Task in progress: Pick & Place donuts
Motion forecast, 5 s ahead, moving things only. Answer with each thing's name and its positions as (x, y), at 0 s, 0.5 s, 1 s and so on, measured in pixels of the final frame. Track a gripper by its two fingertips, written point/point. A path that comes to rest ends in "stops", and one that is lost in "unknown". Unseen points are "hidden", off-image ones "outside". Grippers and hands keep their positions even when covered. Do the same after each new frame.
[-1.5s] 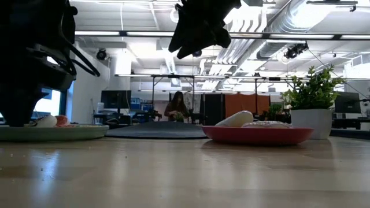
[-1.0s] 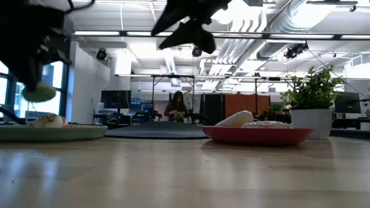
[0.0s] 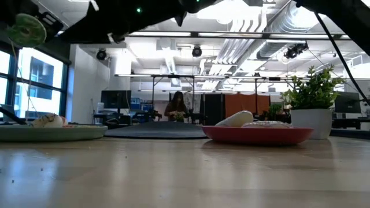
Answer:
green frosted donut: (27, 31) (39, 29) (52, 27) (53, 34) (48, 62) (43, 91) (52, 107) (56, 114) (60, 115) (62, 115) (66, 116)
robot's left gripper: (12, 24)/(12, 24) (39, 24)/(39, 24) (43, 21)/(43, 21) (47, 35)/(43, 33) (50, 45)/(17, 30) (74, 17)/(54, 13) (75, 22)/(53, 20) (74, 23)/(52, 20) (67, 36)/(42, 33) (76, 55)/(52, 56) (76, 72)/(56, 76)
robot's right gripper: (61, 35)/(68, 38) (50, 18)/(57, 21) (51, 27)/(56, 28) (53, 27)/(55, 27) (67, 41)/(68, 42) (50, 79)/(51, 81) (50, 100)/(53, 104) (45, 96)/(58, 111) (49, 102)/(63, 115) (60, 114)/(74, 123) (67, 105)/(81, 112)

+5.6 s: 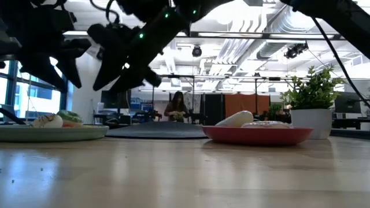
robot's left gripper: (78, 87)/(66, 91) (90, 24)/(79, 26) outside outside outside outside (78, 2)/(72, 8) (81, 34)/(75, 42) (85, 51)/(80, 61) stops
robot's right gripper: (93, 90)/(106, 96) (99, 38)/(110, 48) (168, 2)/(176, 18) outside outside outside (295, 1)/(284, 18) (294, 11)/(283, 25) (292, 32)/(282, 42) (282, 51)/(278, 58) (282, 51)/(278, 58)

